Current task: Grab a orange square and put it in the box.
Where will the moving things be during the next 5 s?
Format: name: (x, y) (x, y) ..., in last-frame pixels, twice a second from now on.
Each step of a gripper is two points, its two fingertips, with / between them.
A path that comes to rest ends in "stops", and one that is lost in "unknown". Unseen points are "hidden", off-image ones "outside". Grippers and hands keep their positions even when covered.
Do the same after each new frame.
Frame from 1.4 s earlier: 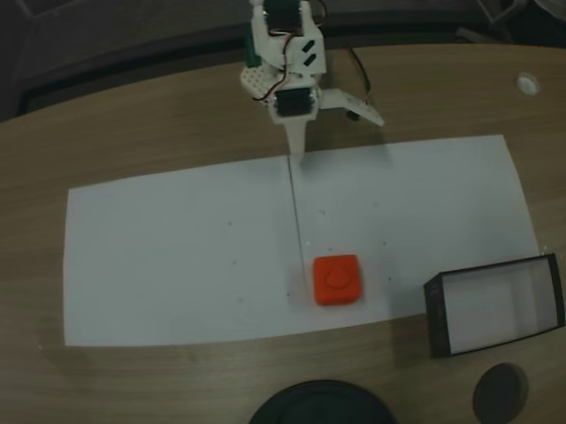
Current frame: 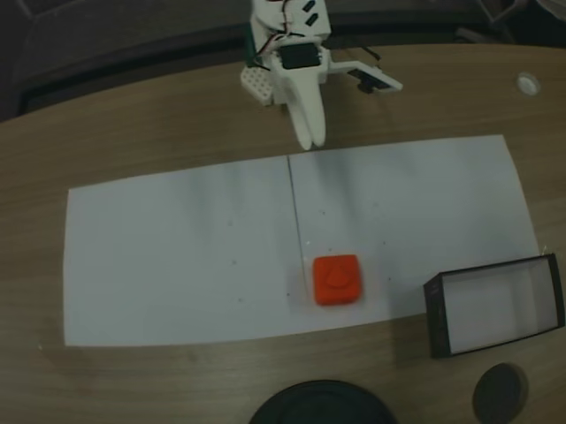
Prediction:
orange square block: (337, 280) (337, 280) (337, 280) (337, 280) (336, 277) (404, 245) (523, 221) (539, 258) (521, 284) (505, 299) (501, 303)
gripper: (314, 153)/(310, 155) (333, 189)/(323, 161) (345, 246)/(335, 199) (352, 267)/(342, 219) (347, 280)/(342, 250) (371, 280)/(365, 259) outside/(548, 181) outside/(551, 242) (552, 262)/(527, 248) (521, 267)/(513, 261) (350, 57)/(350, 57)

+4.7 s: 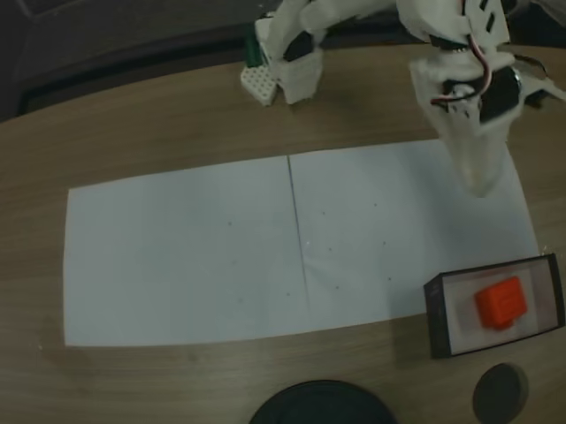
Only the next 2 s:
gripper: (509, 214)/(508, 214) outside outside outside (290, 15)/(290, 15)

